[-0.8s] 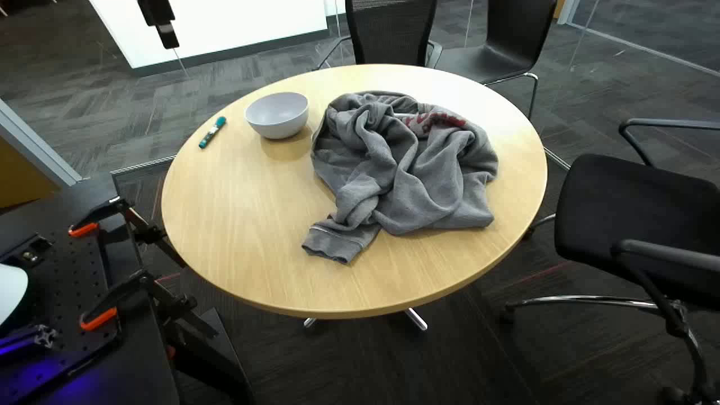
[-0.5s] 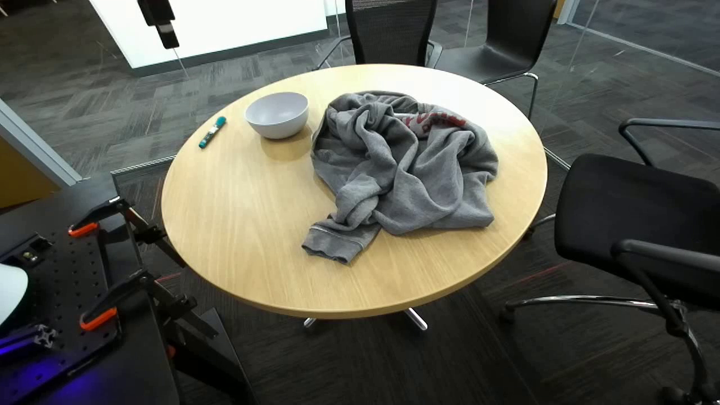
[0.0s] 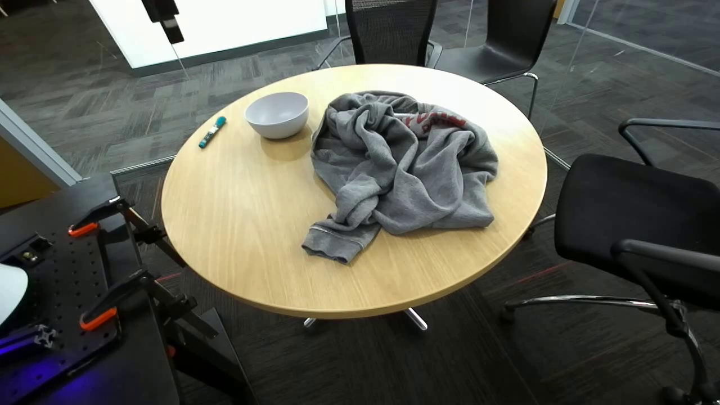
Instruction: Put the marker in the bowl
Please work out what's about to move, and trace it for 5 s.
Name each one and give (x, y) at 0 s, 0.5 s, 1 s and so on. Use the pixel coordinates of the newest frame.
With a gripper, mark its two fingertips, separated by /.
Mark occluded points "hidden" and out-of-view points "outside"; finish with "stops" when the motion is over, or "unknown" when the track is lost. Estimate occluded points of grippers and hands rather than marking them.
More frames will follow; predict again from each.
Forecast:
gripper: (178, 41)/(160, 22) (174, 33)/(150, 21) (161, 42)/(131, 35) (172, 63)/(141, 60) (194, 82)/(163, 81) (201, 93)/(171, 92) (200, 96)/(170, 96) (203, 103)/(173, 105) (210, 109)/(180, 112) (214, 117)/(186, 119) (219, 123)/(192, 125)

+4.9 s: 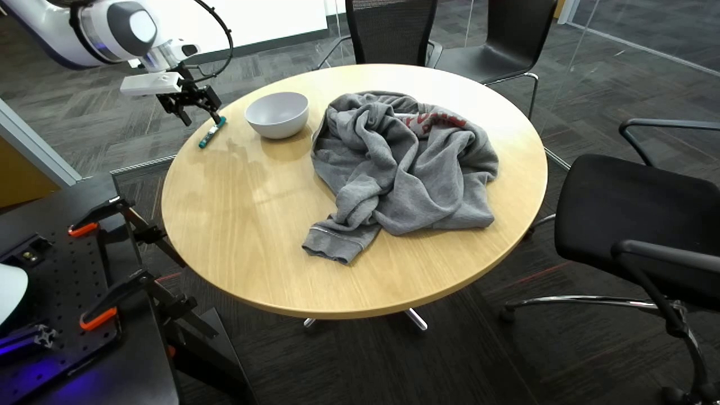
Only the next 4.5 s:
teal marker: (213, 133) (211, 130) (210, 127) (211, 122) (230, 98) (249, 81) (263, 95) (278, 109) (288, 119) (288, 119)
gripper: (218, 121)/(190, 123) (218, 128)/(199, 129) (213, 130)/(207, 130) (214, 120)/(209, 120) (227, 90)/(222, 90) (256, 76)/(251, 76) (269, 82)/(264, 82) (274, 92)/(266, 92) (267, 76)/(245, 78) (227, 63)/(201, 67)

